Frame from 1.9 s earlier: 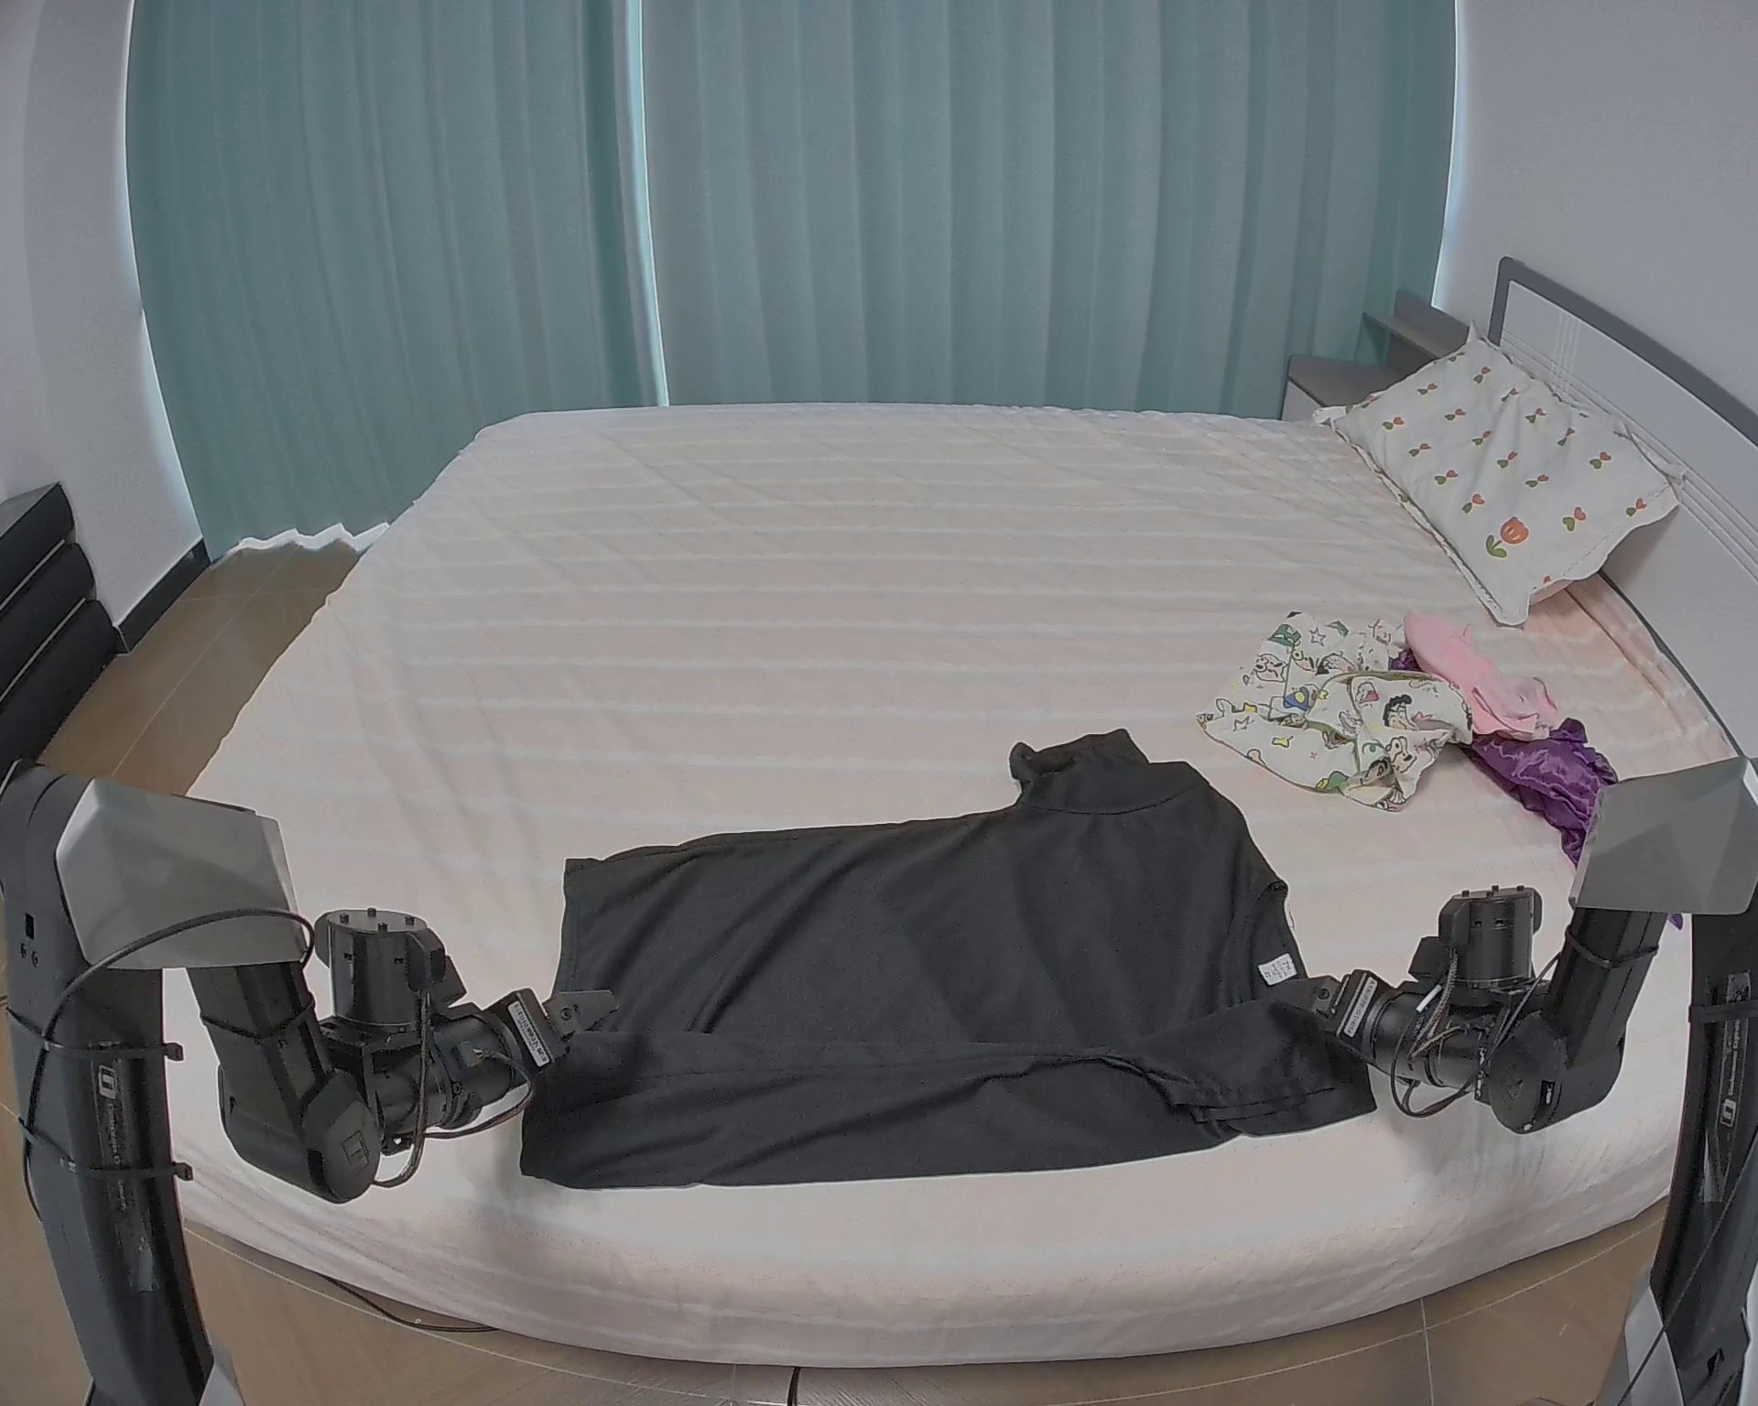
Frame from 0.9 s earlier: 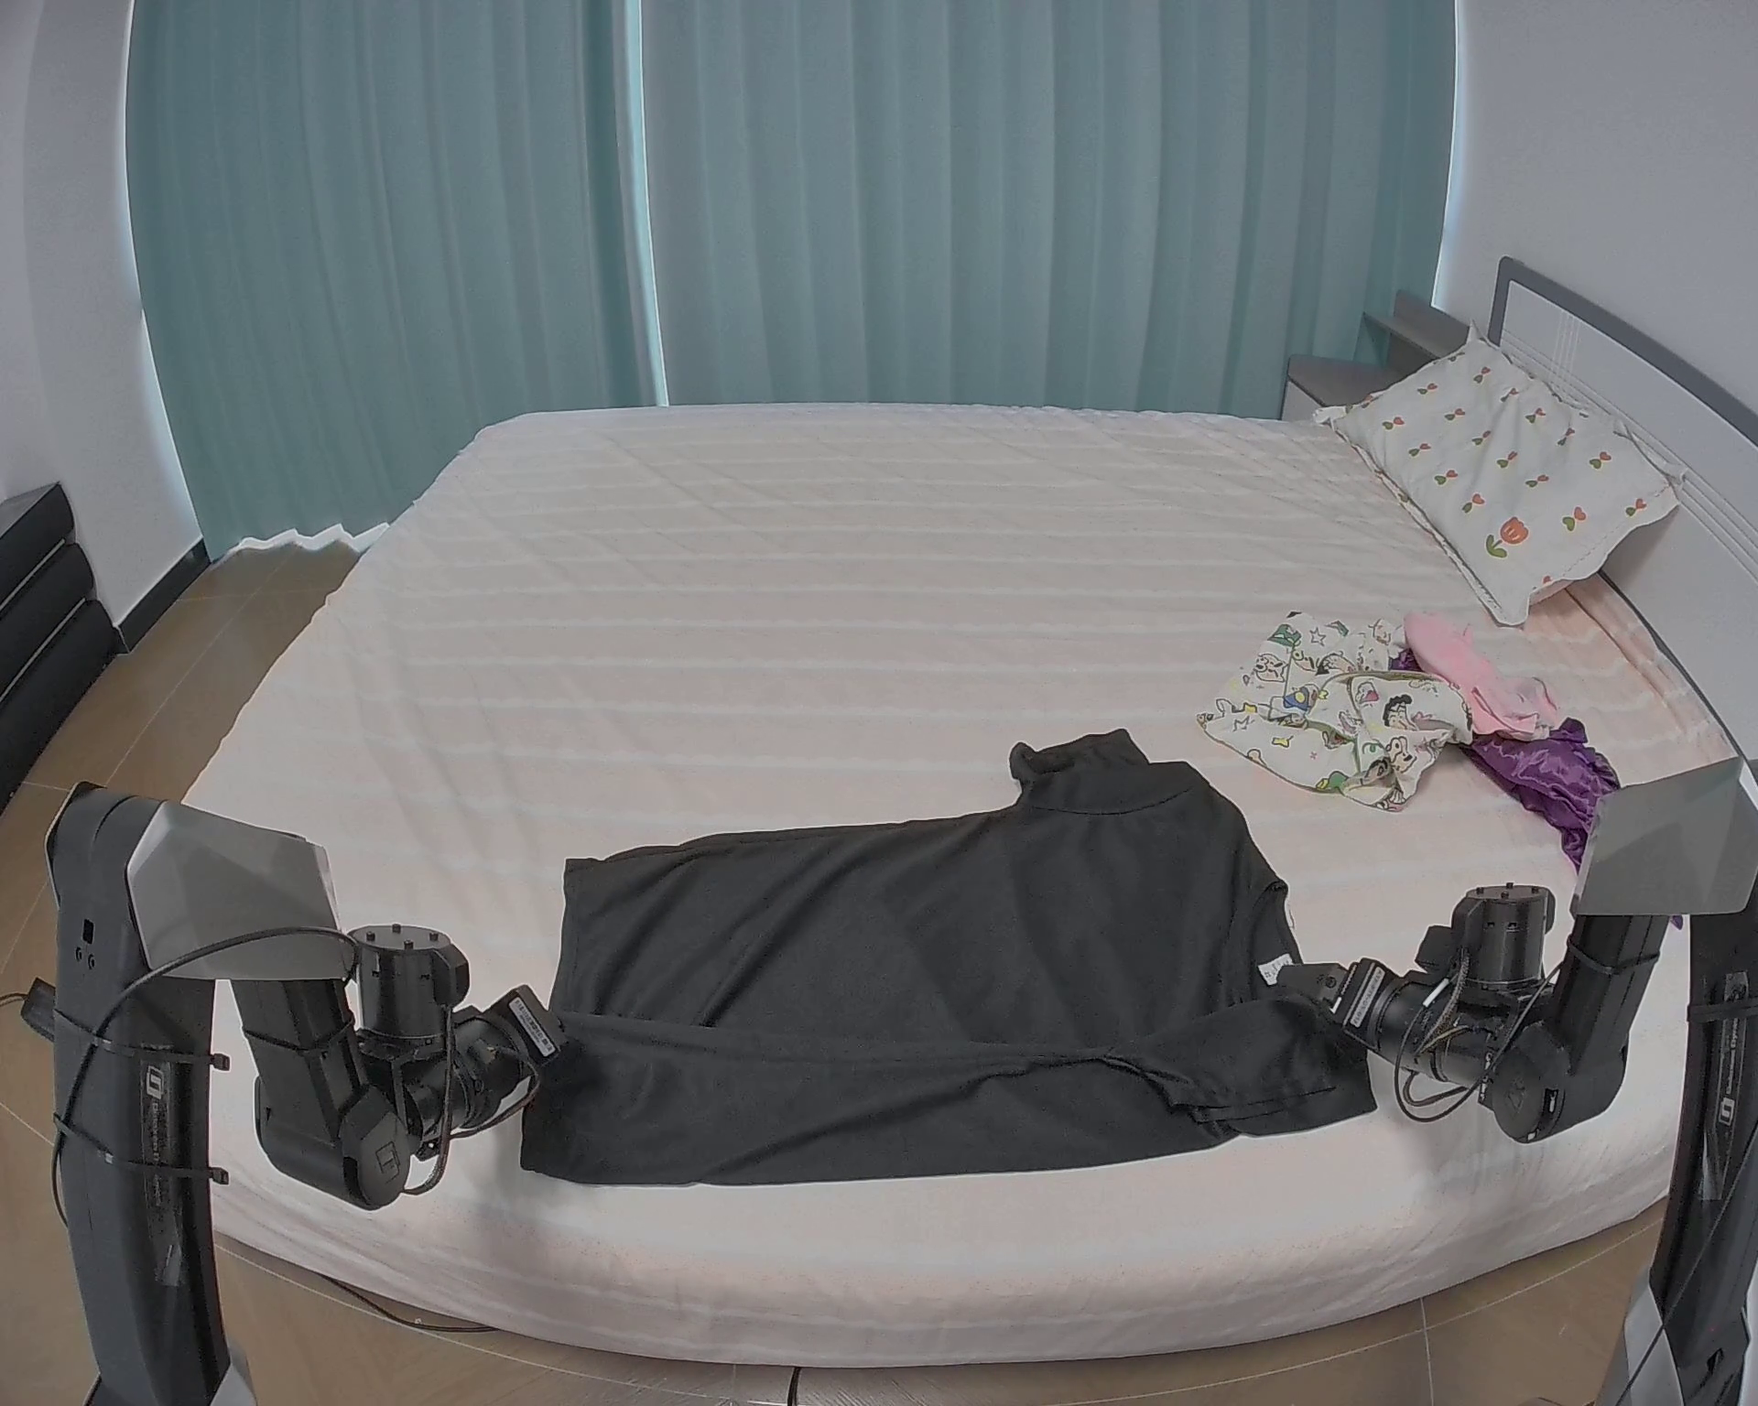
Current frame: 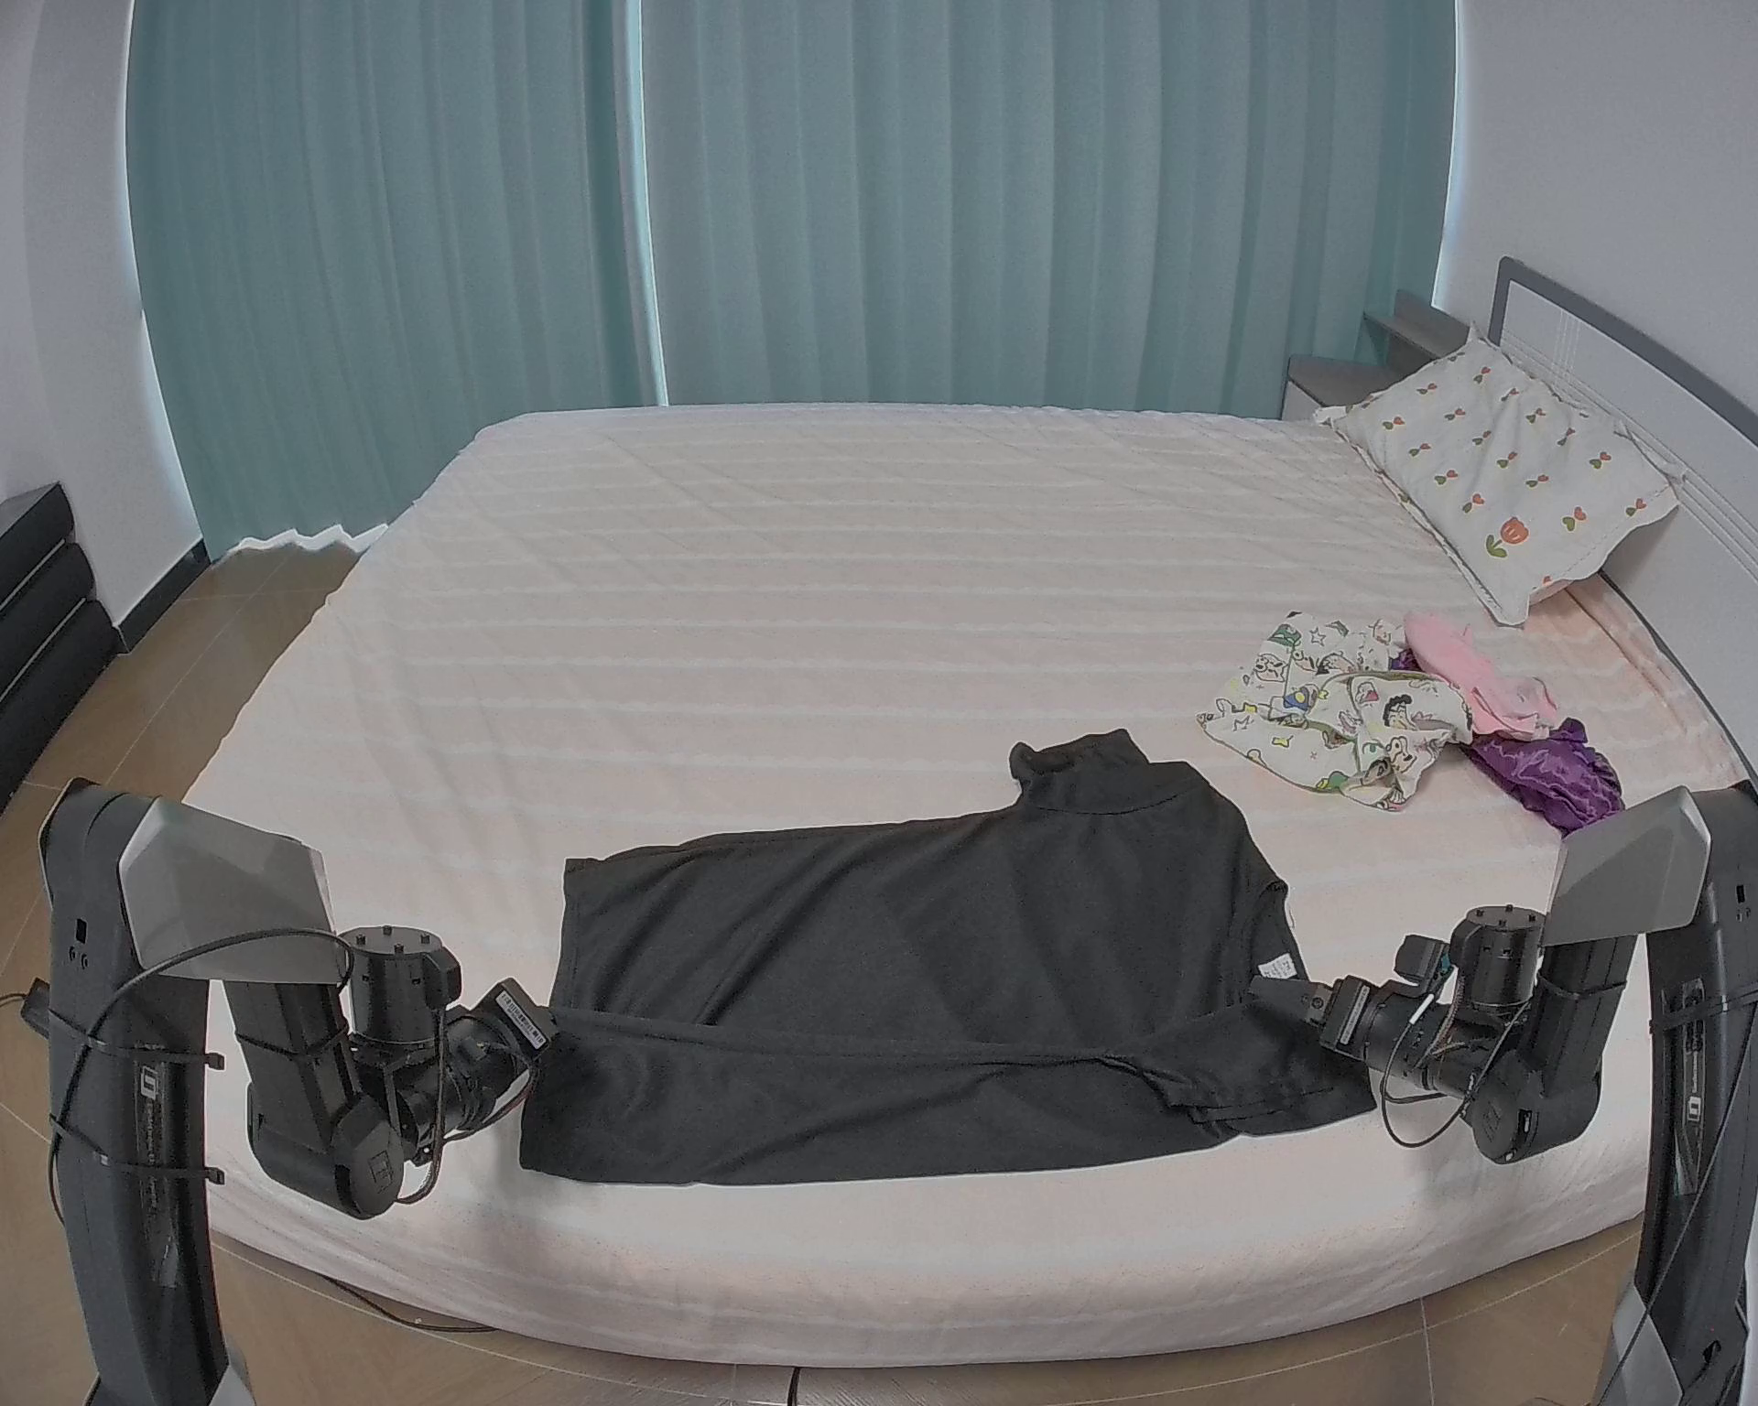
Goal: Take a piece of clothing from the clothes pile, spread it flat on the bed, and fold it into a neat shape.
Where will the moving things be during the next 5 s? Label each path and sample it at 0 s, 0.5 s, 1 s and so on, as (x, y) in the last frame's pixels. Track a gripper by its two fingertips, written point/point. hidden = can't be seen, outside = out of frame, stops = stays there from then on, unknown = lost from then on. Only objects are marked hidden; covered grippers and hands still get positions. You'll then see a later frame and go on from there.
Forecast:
black T-shirt: (953, 989) (953, 989) (953, 989) (951, 986) (947, 981) (945, 978) (945, 971) (945, 968) (945, 967) (948, 1006) (947, 1037)
robot's left gripper: (538, 1017)/(541, 1013) (538, 1018)/(541, 1014) (536, 1017)/(540, 1013) (534, 1019)/(538, 1015) (521, 1026)/(526, 1022) (520, 1035)/(524, 1032) (521, 1010)/(526, 1006) (504, 1029)/(561, 984) (469, 1035)/(540, 968) (454, 1014)/(516, 937) (457, 1011)/(516, 931)
robot's right gripper: (1258, 981)/(1318, 1007) (1245, 998)/(1306, 1020) (1280, 1012)/(1283, 1013) (1292, 960)/(1295, 962) (1280, 936)/(1283, 938) (1259, 925)/(1263, 927) (1286, 916)/(1289, 918) (1257, 917)/(1306, 942) (1295, 864)/(1345, 920) stops

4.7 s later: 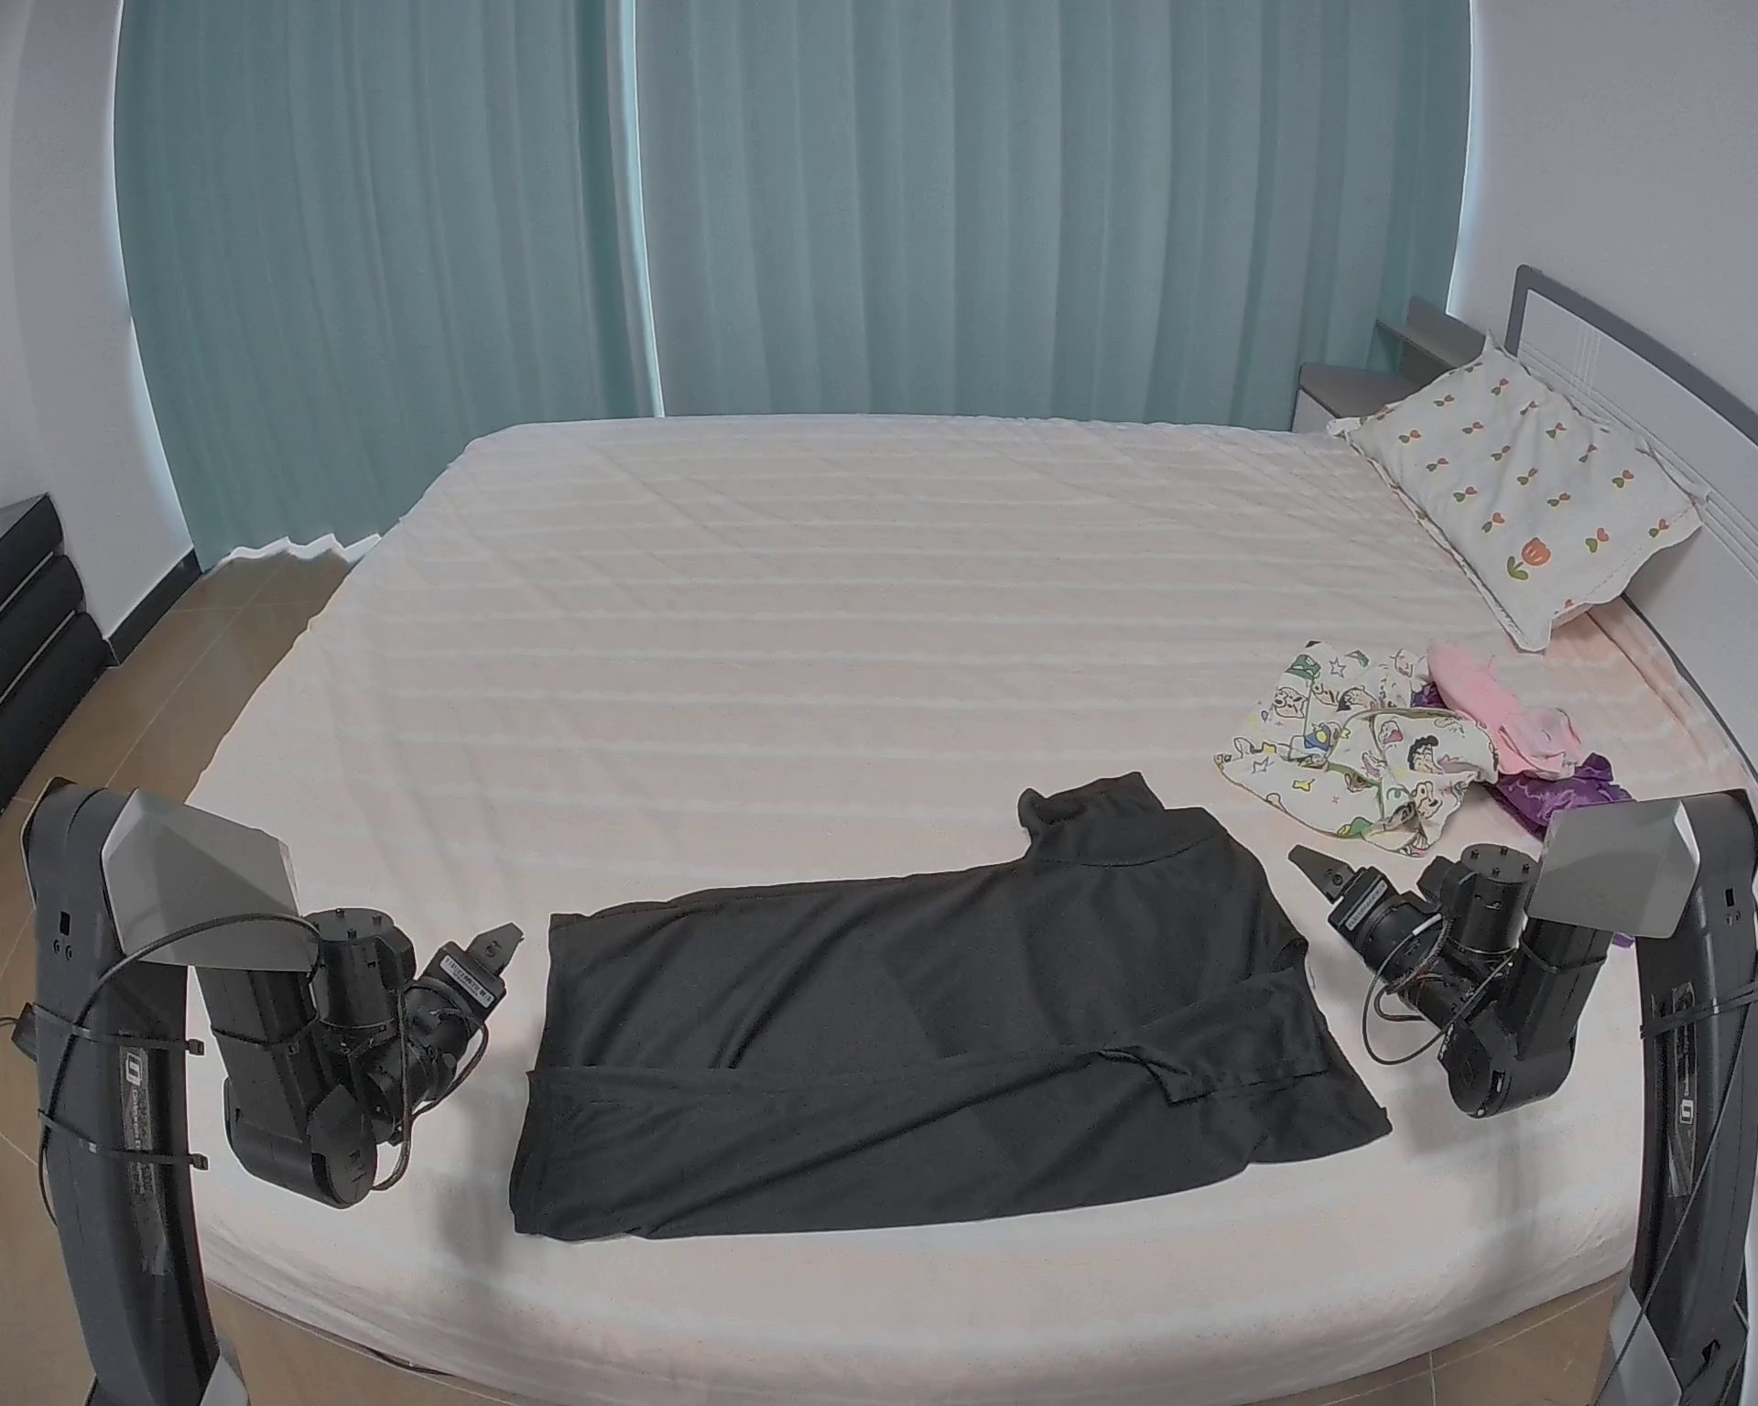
black T-shirt: (950, 1033) (945, 1041) (931, 1043) (917, 1046) (891, 1054) (862, 1063) (861, 1076) stops
robot's left gripper: (455, 1013)/(514, 934) (457, 1011)/(516, 931) (451, 1003)/(510, 922) (452, 997)/(510, 916) (462, 1000)/(519, 918) (450, 986)/(506, 903) (426, 988)/(501, 924) (425, 1009)/(503, 947) (438, 961)/(520, 918) (443, 984)/(521, 944) (452, 936)/(457, 933)
robot's right gripper: (1299, 852)/(1348, 909) (1300, 851)/(1349, 909) (1298, 855)/(1347, 912) (1297, 855)/(1347, 912) (1298, 853)/(1347, 910) (1296, 855)/(1346, 911) (1292, 860)/(1342, 916) (1283, 869)/(1334, 924) (1266, 884)/(1318, 938) stops

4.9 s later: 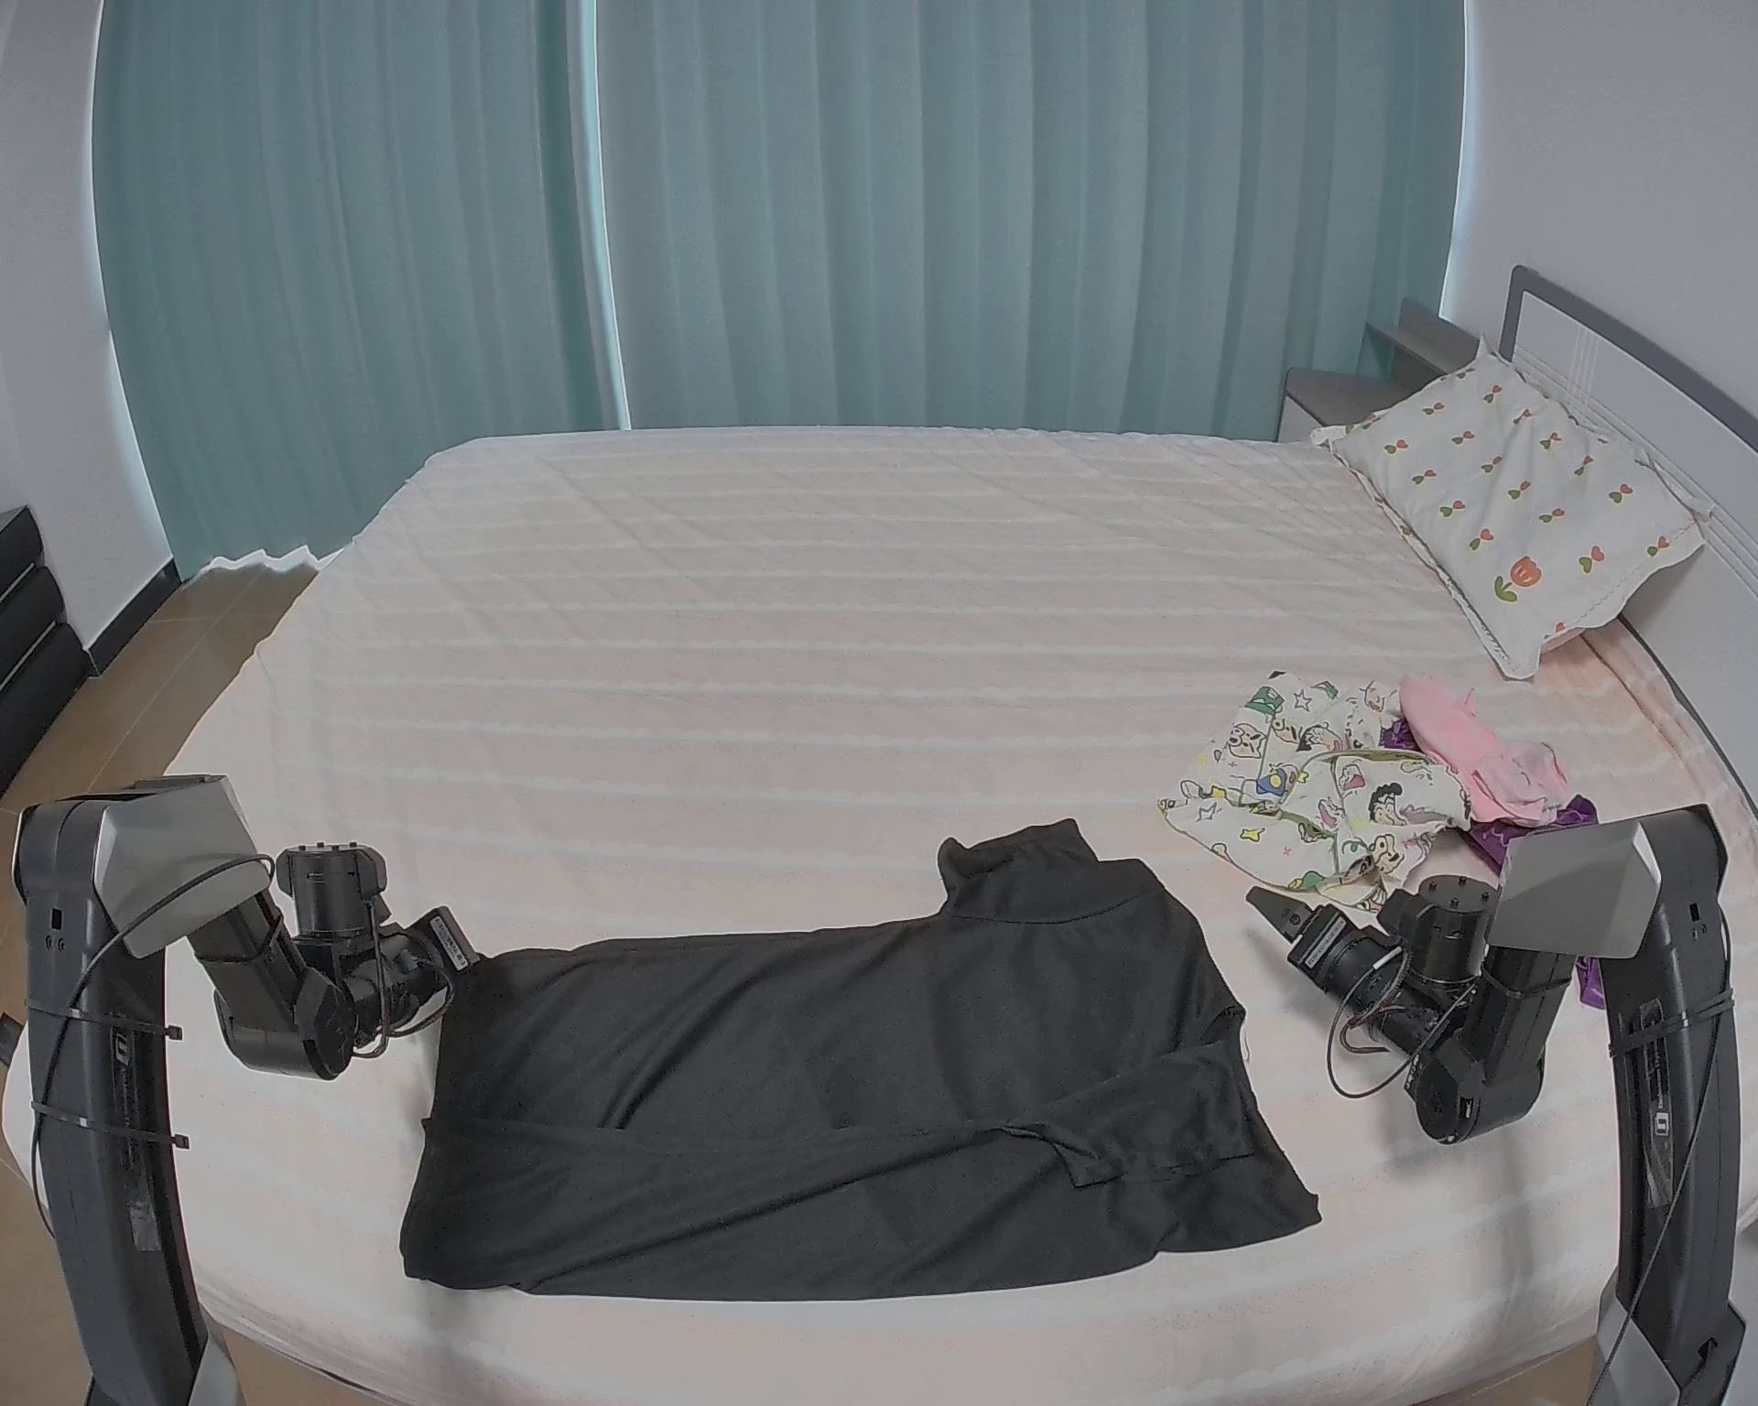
robot's left gripper: (458, 947)/(462, 945) (433, 924)/(437, 921) (435, 925)/(438, 921) (437, 933)/(440, 929) (437, 932)/(440, 928) (437, 930)/(440, 927) (431, 917)/(434, 913) (423, 895)/(427, 890) (406, 889)/(410, 884) (400, 925)/(403, 921) (397, 953)/(400, 948)
robot's right gripper: (1255, 892)/(1309, 944) (1253, 875)/(1308, 928) (1198, 839)/(1262, 889) (1104, 847)/(1179, 873) (1098, 858)/(1172, 883) (1139, 877)/(1143, 878) (1188, 853)/(1192, 855) (1169, 851)/(1173, 853) (1194, 822)/(1199, 823) (1206, 846)/(1211, 847) (1218, 867)/(1223, 868)

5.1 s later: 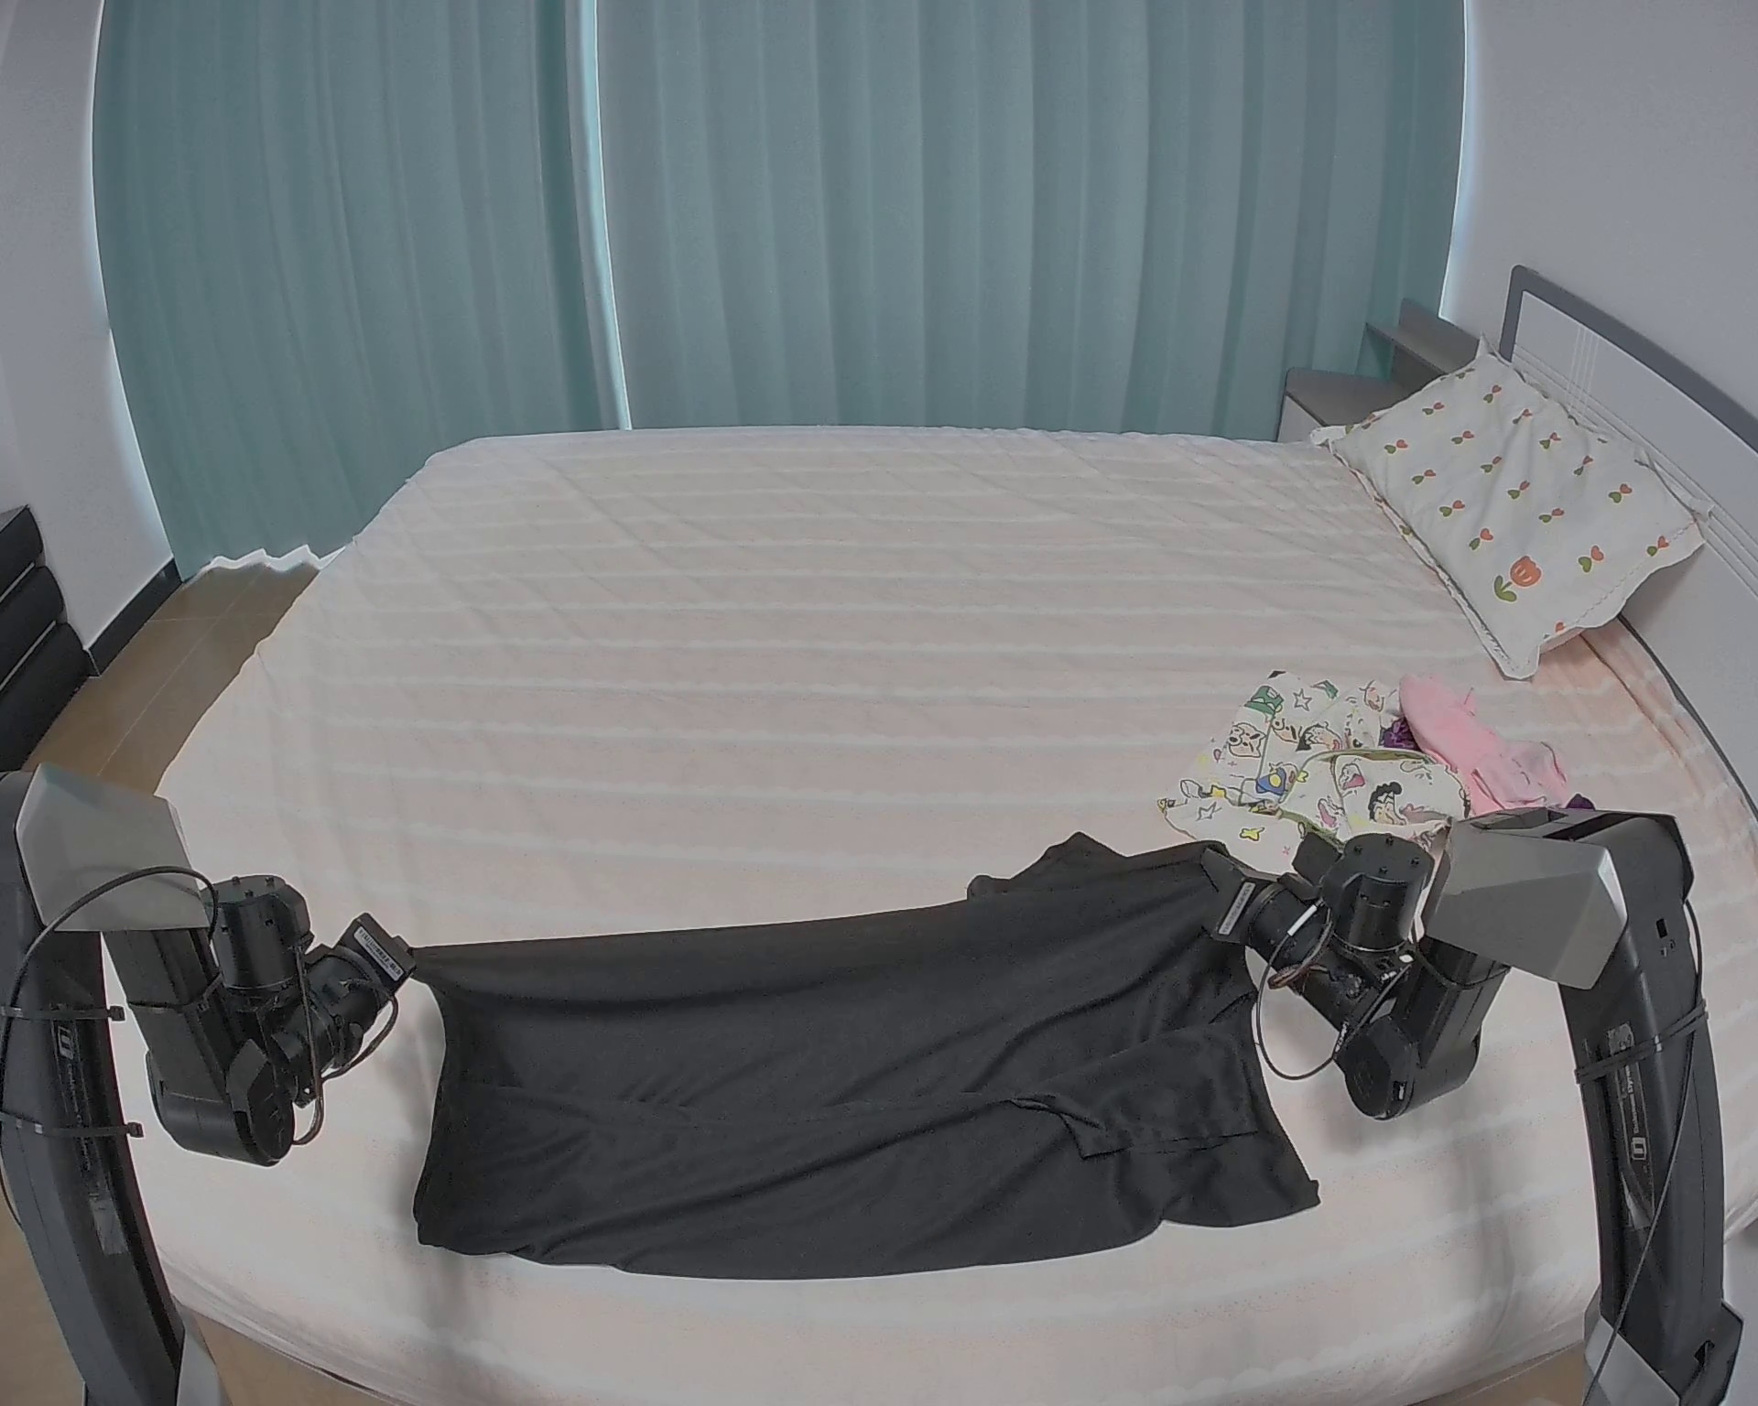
robot's left gripper: (397, 949)/(400, 945) (397, 901)/(401, 897) (411, 913)/(415, 908) (419, 922)/(422, 918) (417, 927)/(419, 923) (412, 931)/(415, 927) (406, 907)/(409, 903) (405, 906)/(409, 903) (404, 980)/(408, 976) (397, 1092)/(454, 1053) (382, 1128)/(446, 1052)
robot's right gripper: (1216, 853)/(1221, 855) (1143, 850)/(1219, 873) (1123, 834)/(1196, 869) (1078, 856)/(1155, 877) (1136, 861)/(1142, 862) (1173, 817)/(1178, 819) (1207, 797)/(1212, 799) (1218, 824)/(1223, 825) (1247, 925)/(1252, 927) (1219, 969)/(1297, 983) (1253, 939)/(1332, 987)

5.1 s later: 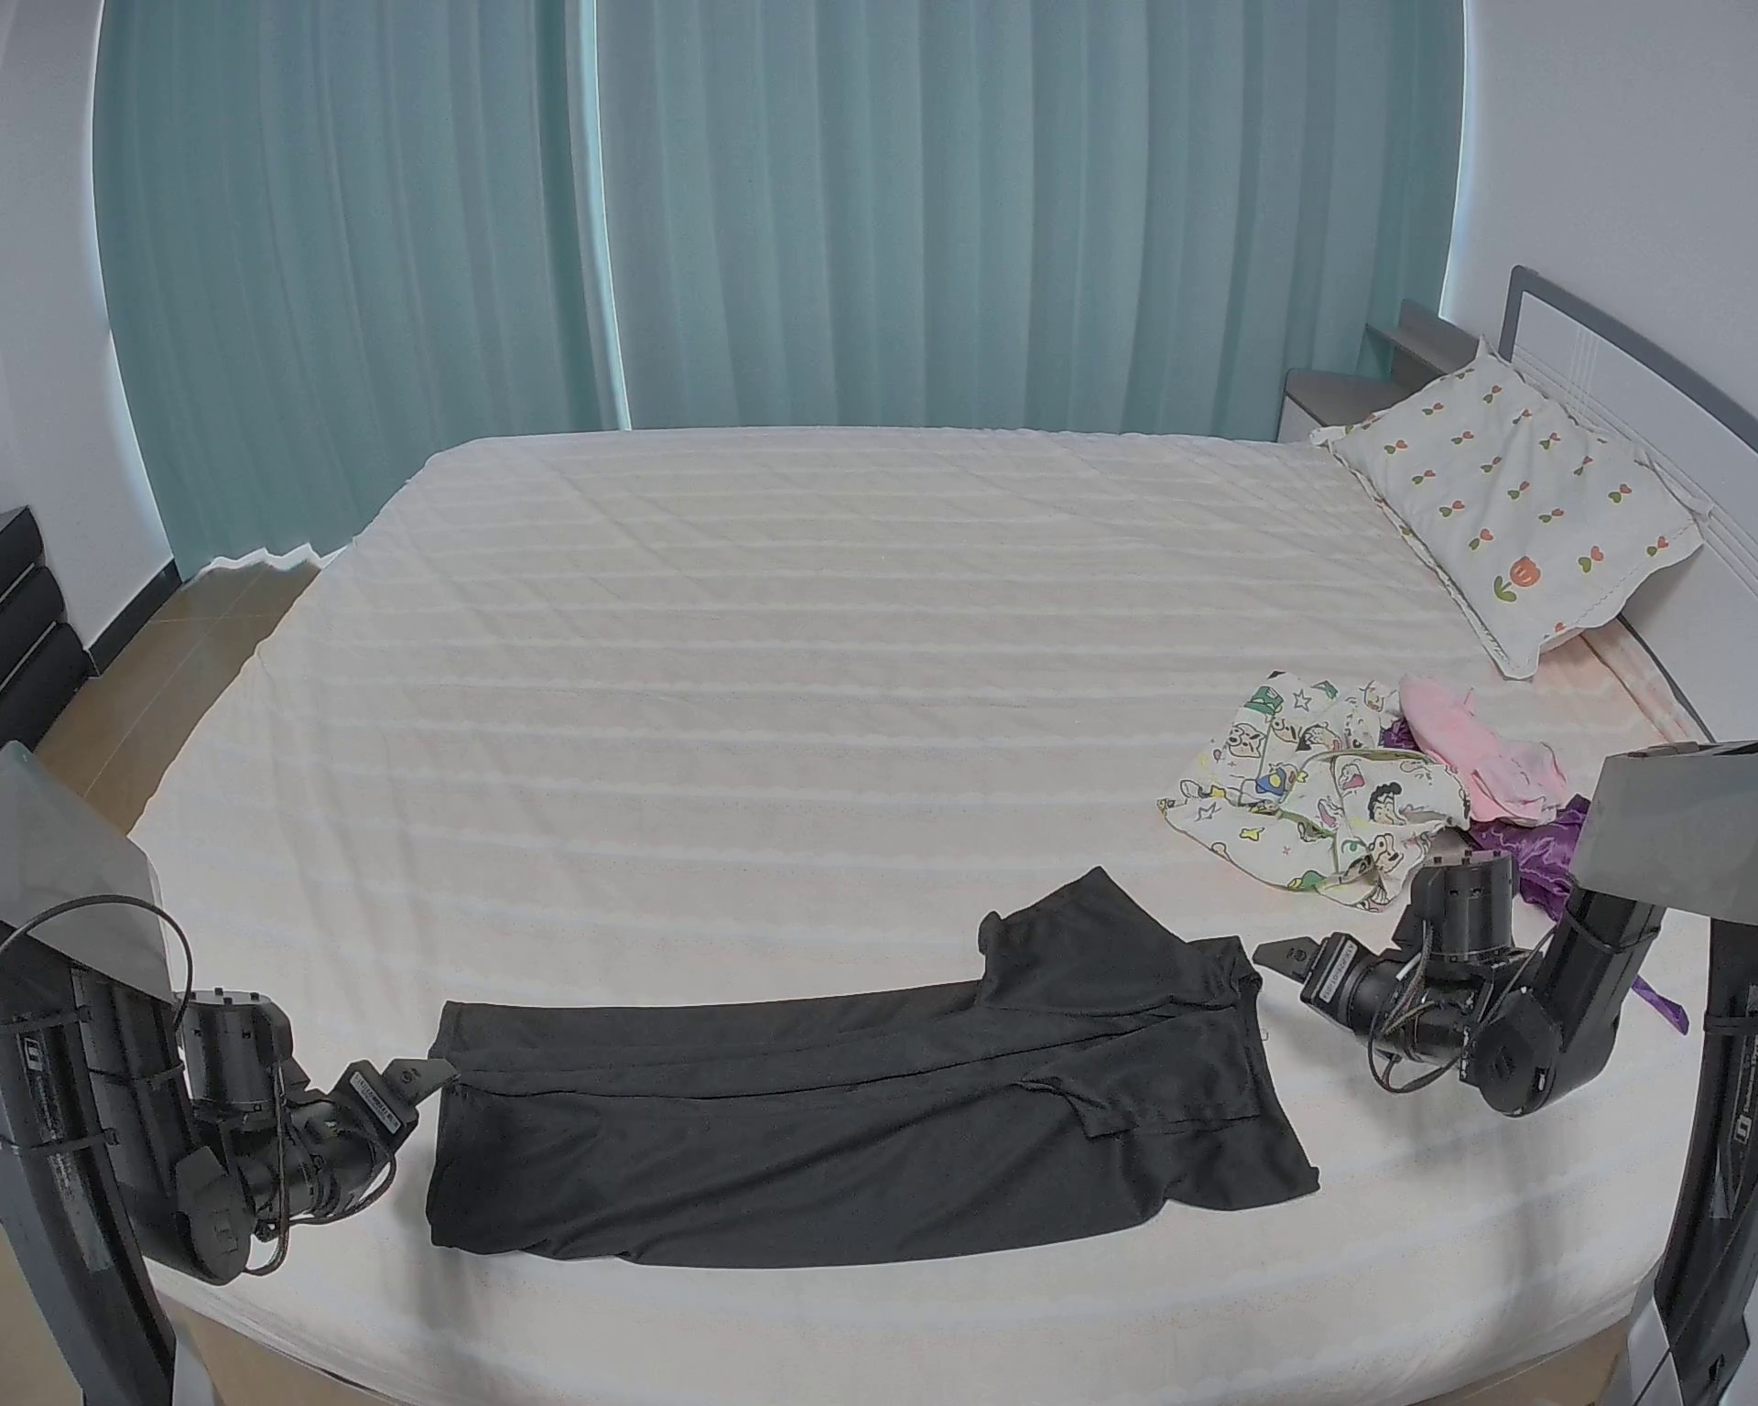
black T-shirt: (876, 1098) (876, 1046) (876, 1018) (876, 1013) (876, 1013) (876, 1013) (876, 1013) (882, 1022) (884, 1030) (884, 1048) (884, 1064)
robot's left gripper: (386, 1148)/(448, 1071) (401, 1176)/(453, 1088) (414, 1201)/(482, 1122) (429, 1186)/(500, 1111) (439, 1157)/(507, 1084) (468, 1121)/(472, 1116) (467, 1125)/(471, 1120) (453, 1139)/(457, 1135) (429, 1138)/(434, 1134) (419, 1158)/(424, 1154) (406, 1178)/(414, 1173)
robot's right gripper: (1260, 952)/(1336, 1006) (1264, 1019)/(1332, 1090) (1248, 1041)/(1320, 1107) (1235, 1047)/(1306, 1112) (1234, 1051)/(1304, 1115) (1235, 1041)/(1296, 1099) (1280, 1073)/(1284, 1078) (1294, 1108)/(1299, 1112) (1308, 1117)/(1314, 1120) (1312, 1160)/(1318, 1162) (1307, 1205)/(1315, 1206)

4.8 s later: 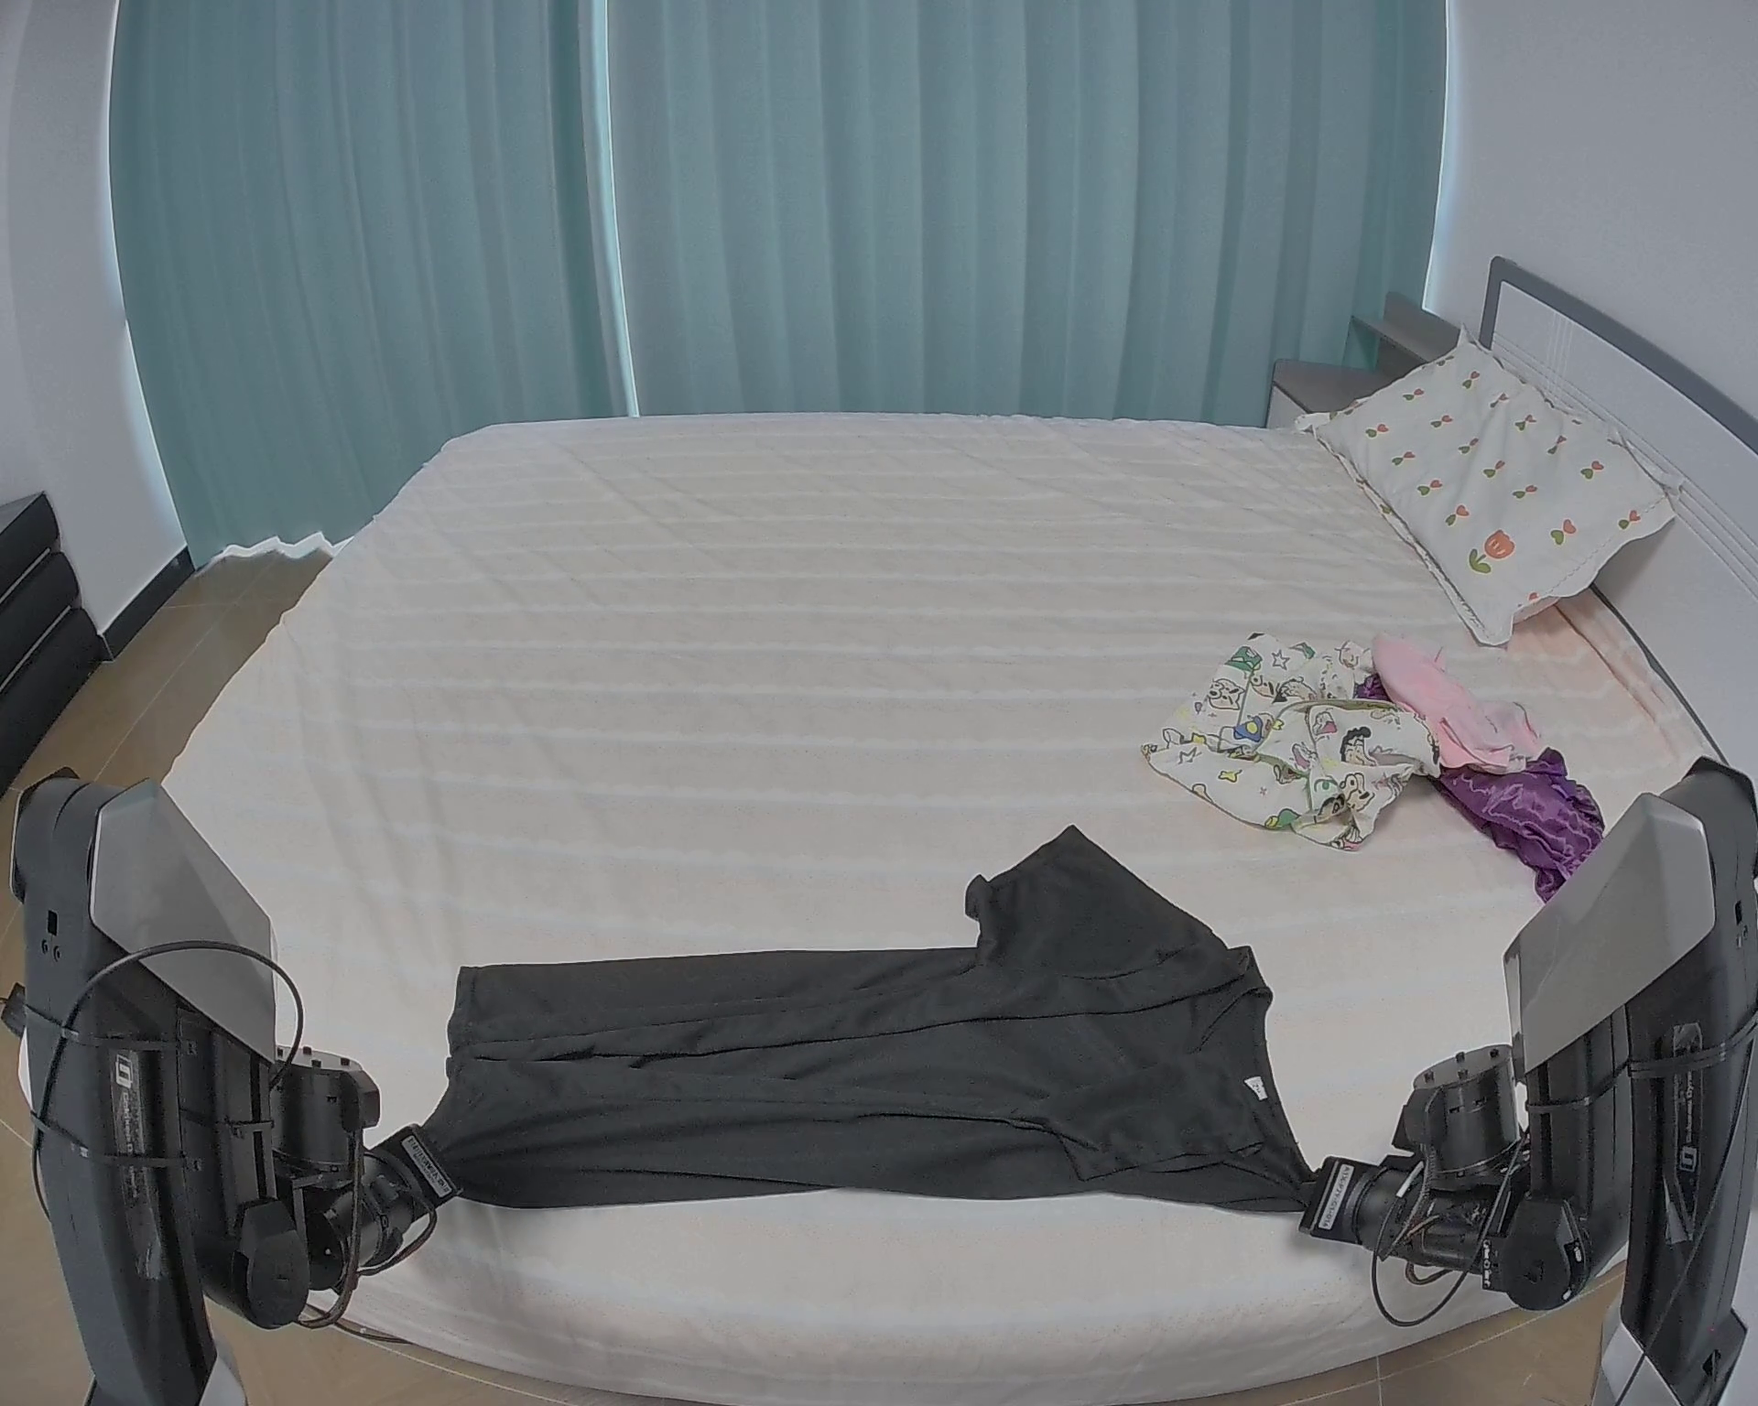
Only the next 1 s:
robot's left gripper: (415, 1170)/(420, 1167) (374, 1203)/(457, 1153) (400, 1184)/(458, 1108)
robot's right gripper: (1308, 1191)/(1315, 1192) (1278, 1183)/(1358, 1201) (1265, 1054)/(1342, 1085)

